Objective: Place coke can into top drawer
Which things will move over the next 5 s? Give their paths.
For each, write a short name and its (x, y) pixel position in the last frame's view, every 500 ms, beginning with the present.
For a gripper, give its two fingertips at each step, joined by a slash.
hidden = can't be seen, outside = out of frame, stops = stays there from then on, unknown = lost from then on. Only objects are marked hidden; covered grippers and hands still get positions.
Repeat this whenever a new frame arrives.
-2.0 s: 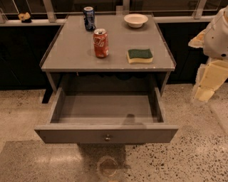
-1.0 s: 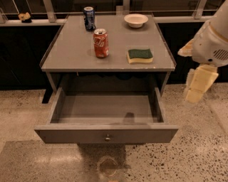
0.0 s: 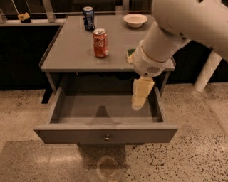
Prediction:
robot gripper: (136, 108)/(128, 60) (125, 103)/(122, 55) (119, 96)/(117, 52) (110, 86)/(108, 45) (101, 77)/(101, 36) (97, 71)/(100, 31) (94, 66)/(100, 27) (96, 61)/(110, 21) (93, 51)/(115, 13) (90, 42)/(117, 8) (90, 47)/(116, 12)

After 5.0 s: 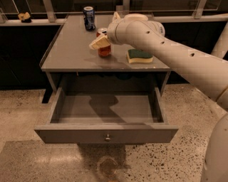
red coke can: (104, 42) (104, 42) (104, 42) (103, 42) (102, 43) (102, 43) (102, 45) (108, 52) (115, 63) (113, 68) (111, 73)
robot gripper: (90, 47)/(116, 12) (90, 52)/(114, 18) (90, 52)/(112, 21) (91, 48)/(109, 24) (93, 43)/(104, 28) (93, 44)/(103, 28) (93, 45)/(102, 29) (98, 54)/(109, 34) (104, 65)/(116, 44) (102, 70)/(115, 50) (100, 75)/(113, 56)

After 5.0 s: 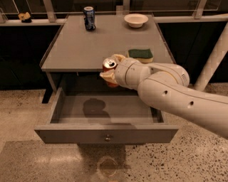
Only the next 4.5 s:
red coke can: (111, 73) (109, 75) (109, 85) (109, 98) (108, 107) (107, 113) stops
robot gripper: (100, 75)/(113, 56) (99, 76)/(112, 59) (99, 86)/(112, 70) (99, 98)/(112, 84) (98, 108)/(111, 94) (97, 114)/(110, 101) (96, 114)/(109, 101) (97, 114)/(110, 101) (97, 114)/(110, 101) (95, 118)/(119, 96)

